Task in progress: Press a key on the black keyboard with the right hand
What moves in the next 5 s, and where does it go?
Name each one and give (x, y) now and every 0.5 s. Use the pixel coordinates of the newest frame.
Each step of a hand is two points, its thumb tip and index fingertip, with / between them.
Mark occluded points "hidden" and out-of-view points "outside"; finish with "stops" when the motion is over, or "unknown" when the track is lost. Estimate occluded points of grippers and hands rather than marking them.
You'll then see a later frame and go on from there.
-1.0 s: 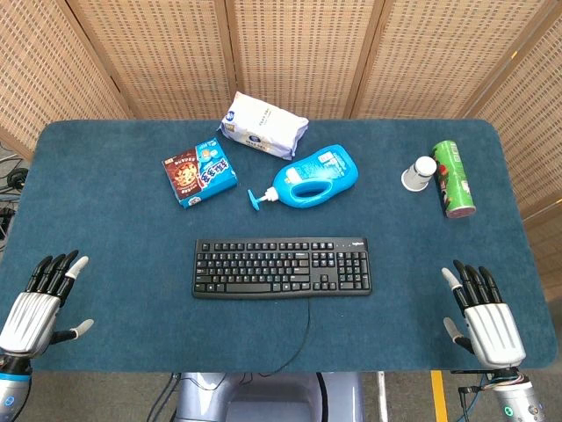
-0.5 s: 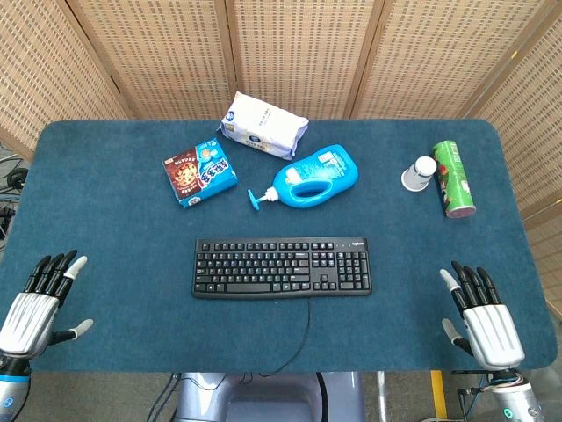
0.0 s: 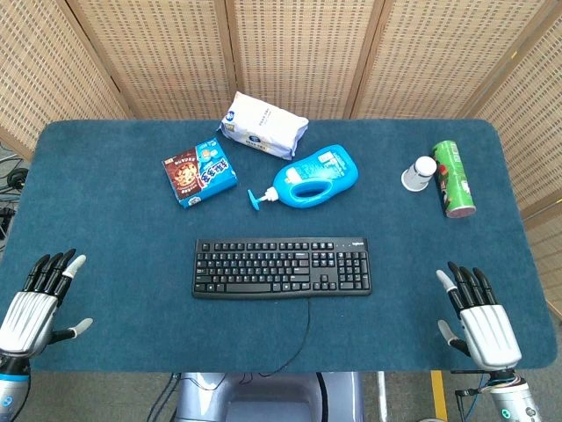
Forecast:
right robot hand: (441, 322)/(438, 272) (413, 309)/(400, 266) (390, 311)/(369, 277) (373, 311)/(352, 281) (367, 306)/(347, 279) (366, 304)/(348, 278) (367, 303)/(348, 277) (366, 303)/(348, 278) (365, 304)/(348, 278) (367, 302)/(349, 275) (374, 295)/(354, 263)

